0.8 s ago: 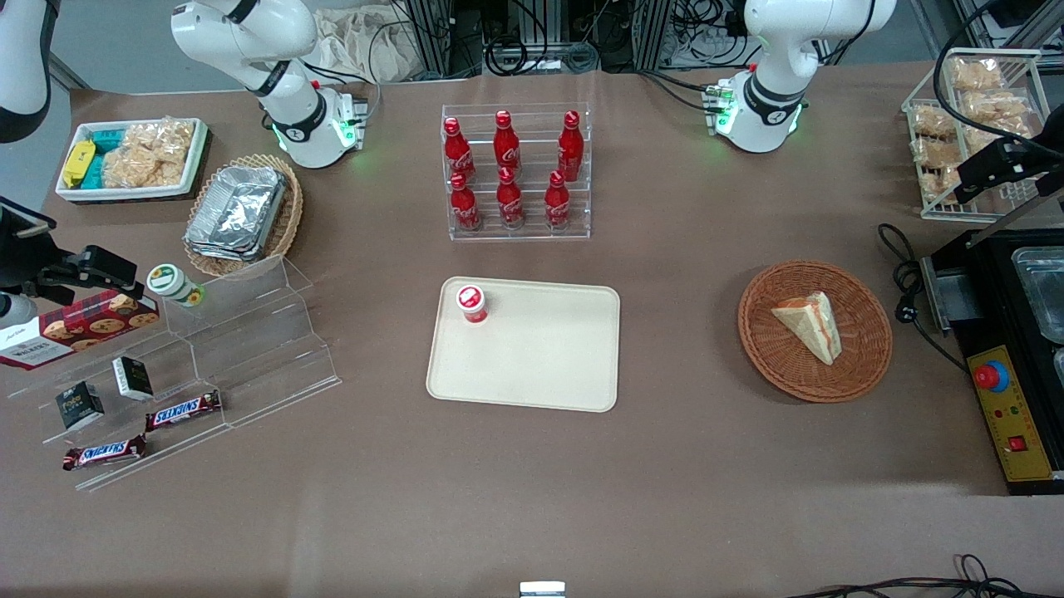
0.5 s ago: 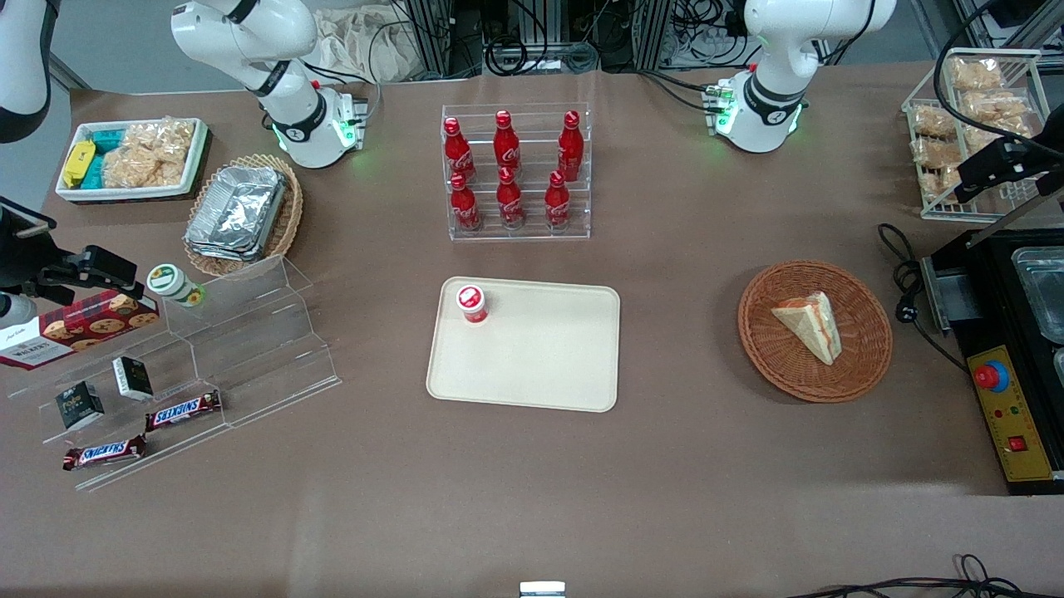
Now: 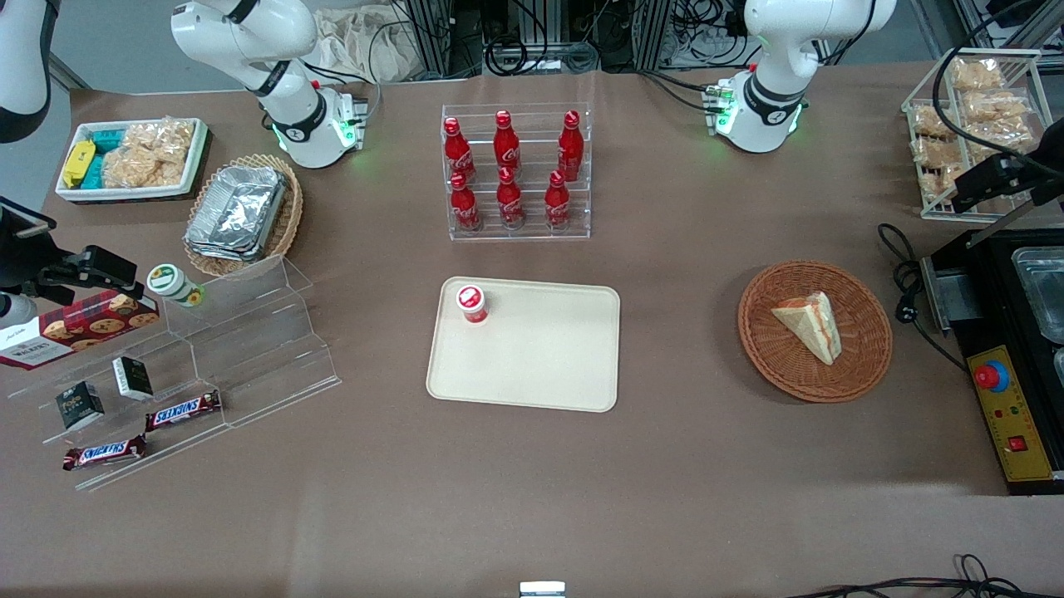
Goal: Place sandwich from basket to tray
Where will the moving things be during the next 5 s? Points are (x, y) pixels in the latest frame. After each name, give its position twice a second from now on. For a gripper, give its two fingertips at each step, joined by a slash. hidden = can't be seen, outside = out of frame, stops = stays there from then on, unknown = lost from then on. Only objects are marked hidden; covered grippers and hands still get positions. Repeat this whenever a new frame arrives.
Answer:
triangular sandwich: (810, 324) (810, 324) (810, 324) (810, 324) (810, 324) (822, 295) (835, 265) (848, 234) (749, 209) hidden hidden
gripper: (958, 215)/(1028, 207) (935, 267)/(996, 253) (880, 310)/(924, 286) (832, 342)/(866, 315) (799, 347)/(831, 322) (803, 340)/(818, 329) (844, 329)/(854, 323) (846, 253)/(860, 247) (735, 200)/(752, 196) (644, 247)/(660, 244) (599, 316)/(613, 314)

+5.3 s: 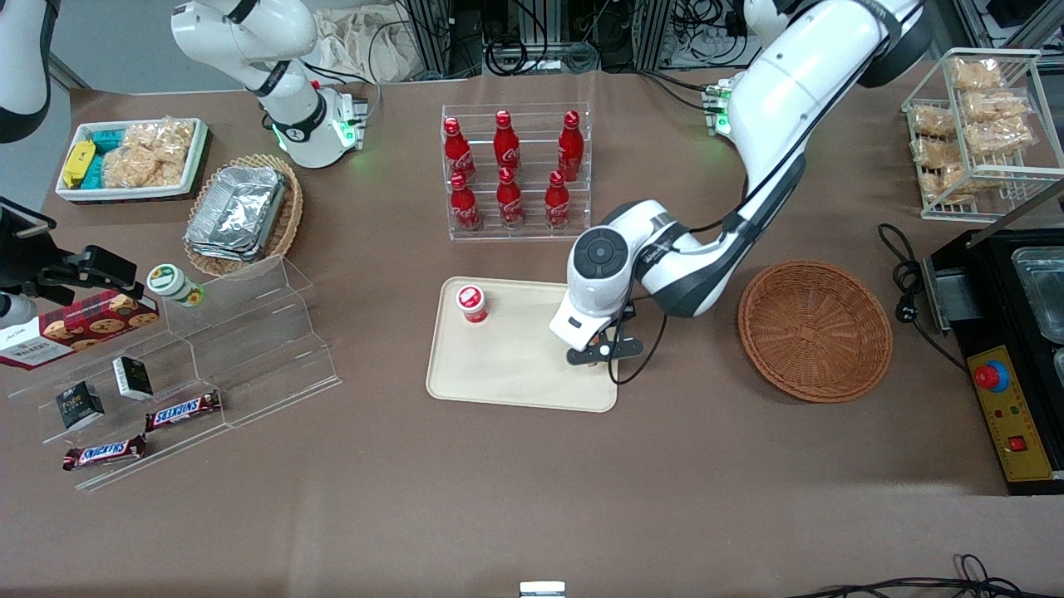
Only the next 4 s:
gripper: (590, 335)/(604, 333) (582, 347)/(602, 344) (568, 359)/(611, 346) (594, 356)/(638, 329) (670, 345)/(711, 307) (704, 354)/(741, 312) (775, 333)/(827, 300) (860, 282)/(924, 264) (885, 248)/(951, 240)

